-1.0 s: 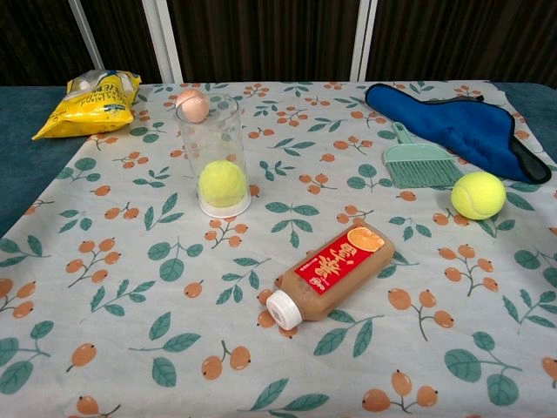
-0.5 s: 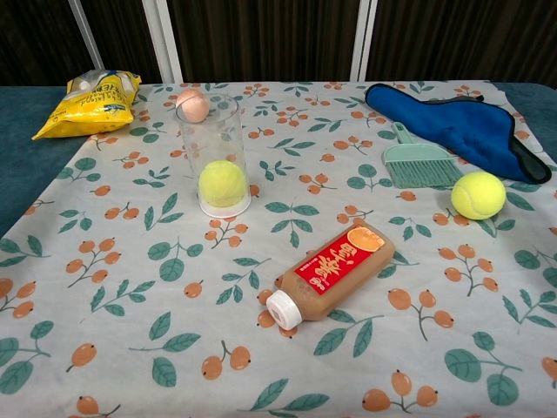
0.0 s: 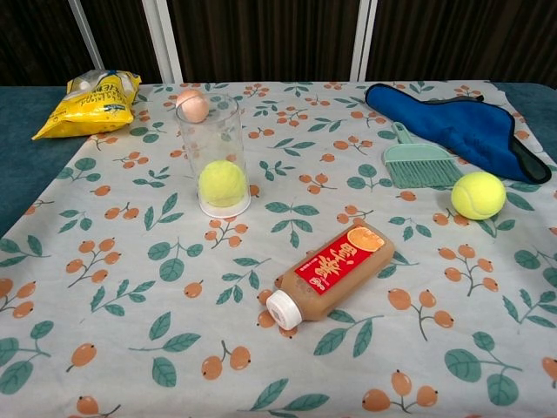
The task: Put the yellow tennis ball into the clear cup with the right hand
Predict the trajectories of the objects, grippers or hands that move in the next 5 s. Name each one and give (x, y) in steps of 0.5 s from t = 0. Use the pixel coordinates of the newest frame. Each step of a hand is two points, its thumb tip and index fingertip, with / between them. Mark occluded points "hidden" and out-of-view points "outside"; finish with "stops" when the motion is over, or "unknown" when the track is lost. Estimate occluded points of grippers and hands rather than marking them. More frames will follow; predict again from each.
yellow tennis ball: (478, 195) (478, 195) (478, 195) (478, 195) (478, 195) (478, 194) (477, 183) (460, 139) (393, 64) (288, 49) (233, 65)
black robot hand: outside outside (471, 203)/(433, 125) (471, 213)/(436, 140) (469, 217)/(439, 151) (470, 214)/(445, 166) (469, 205)/(451, 164) (452, 164)/(435, 122) (386, 96)/(371, 41) (282, 83)/(268, 22) (227, 99)/(215, 38)

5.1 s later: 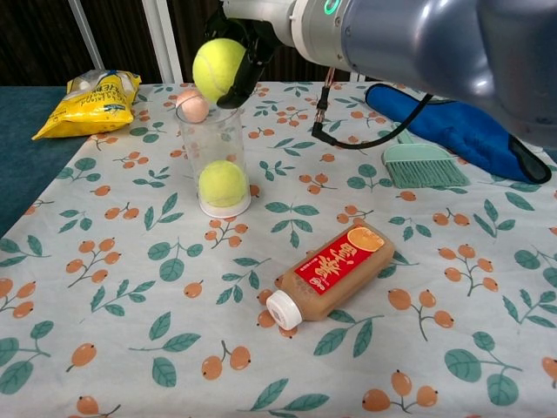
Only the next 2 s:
yellow tennis ball: (224, 71) (210, 119) (212, 149) stops
black robot hand: (218, 104)/(206, 44) (209, 101)/(192, 44) (275, 66)/(257, 17) outside outside

